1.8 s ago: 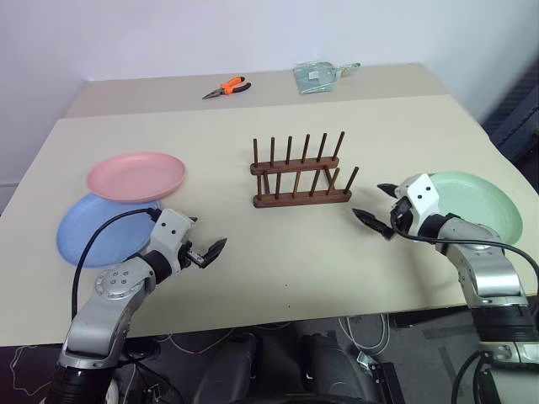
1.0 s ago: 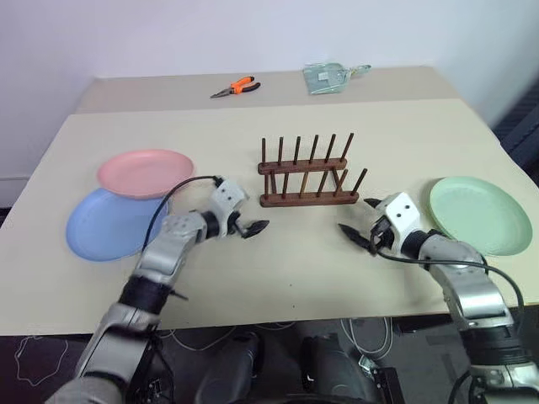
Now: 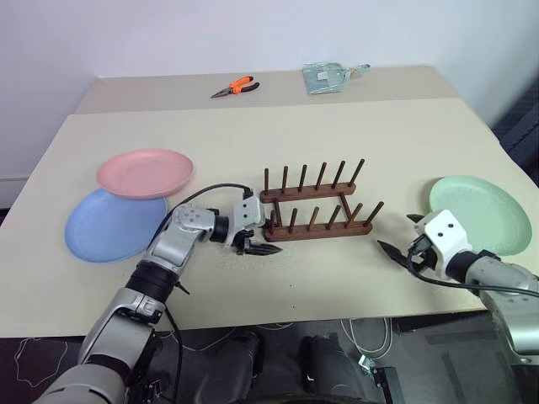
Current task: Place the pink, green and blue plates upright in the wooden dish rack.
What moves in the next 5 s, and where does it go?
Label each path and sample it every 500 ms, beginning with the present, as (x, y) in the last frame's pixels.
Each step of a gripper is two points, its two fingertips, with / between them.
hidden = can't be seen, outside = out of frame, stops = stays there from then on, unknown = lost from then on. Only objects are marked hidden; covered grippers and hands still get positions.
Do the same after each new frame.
wooden dish rack: (318, 206) (313, 206) (310, 183) (305, 168) stops
pink plate: (141, 176) (141, 176) (141, 176) (141, 175) (145, 168) (149, 161) (162, 120) (285, 72) (289, 93) (382, 57) (367, 97)
left gripper: (282, 250)/(277, 223) (261, 258)/(259, 255) (271, 223)/(267, 219) (261, 204)/(252, 198) (211, 195)/(205, 193) (161, 187)/(157, 187) (136, 144)/(132, 146) (241, 90)/(237, 91) (269, 93)/(264, 94) (249, 161)/(219, 145) (283, 209)/(261, 186)
right gripper: (376, 240)/(406, 215) (367, 250)/(370, 246) (349, 218)/(353, 214) (332, 205)/(341, 196) (328, 202)/(343, 186) (325, 200)/(345, 176) (322, 184)/(348, 147) (280, 169)/(290, 122) (297, 141)/(296, 132) (365, 93)/(372, 93) (357, 120)/(365, 119)

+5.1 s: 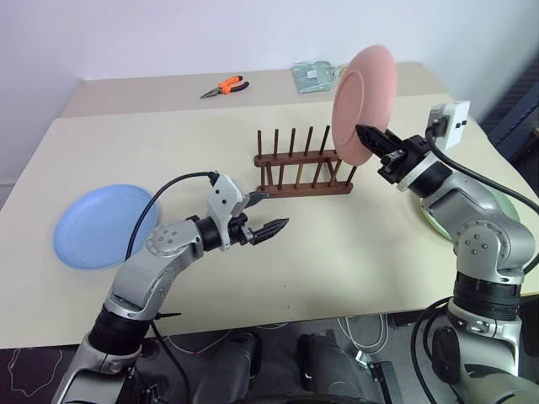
pink plate: (364, 105) (354, 136) (354, 136) (354, 136) (354, 136) (354, 136) (354, 136) (354, 136) (354, 136) (353, 135) (349, 135)
green plate: (472, 212) (472, 212) (472, 212) (429, 139) (386, 65) (298, 72) (308, 104) (310, 134) (311, 136) (317, 139) (312, 137)
blue plate: (109, 226) (109, 226) (109, 226) (109, 226) (109, 226) (109, 226) (109, 226) (109, 226) (109, 226) (119, 214) (168, 156)
left gripper: (290, 219)/(269, 194) (291, 221)/(269, 195) (296, 230)/(273, 199) (286, 224)/(263, 195) (277, 219)/(253, 192) (264, 214)/(241, 189) (266, 217)/(241, 192) (253, 207)/(225, 186) (173, 181)/(142, 177) (87, 223)/(83, 229) (125, 156)/(122, 161)
right gripper: (355, 125)/(363, 125) (344, 132)/(379, 118) (409, 189)/(446, 169) (389, 121)/(420, 109) (368, 53)/(394, 48) (293, 57)/(310, 59) (299, 80)/(315, 82) (292, 93)/(321, 81) (269, 114)/(300, 58) (234, 182)/(246, 129) (228, 183)/(236, 131)

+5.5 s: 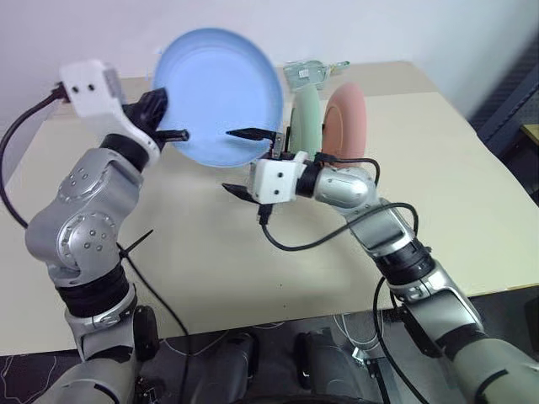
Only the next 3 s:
blue plate: (218, 98) (237, 81) (244, 61) (256, 102) (264, 136) stops
left gripper: (163, 88)/(160, 92) (181, 131)/(164, 130) (185, 187)/(153, 180) (209, 208)/(178, 197) (229, 216)/(200, 203) (226, 216)/(199, 204) (211, 215)/(184, 203)
right gripper: (221, 184)/(226, 132) (226, 132)/(233, 108) (232, 82)/(246, 76) (244, 89)/(257, 88) (247, 105)/(268, 103) (294, 84)/(325, 57) (394, 180)/(420, 168)

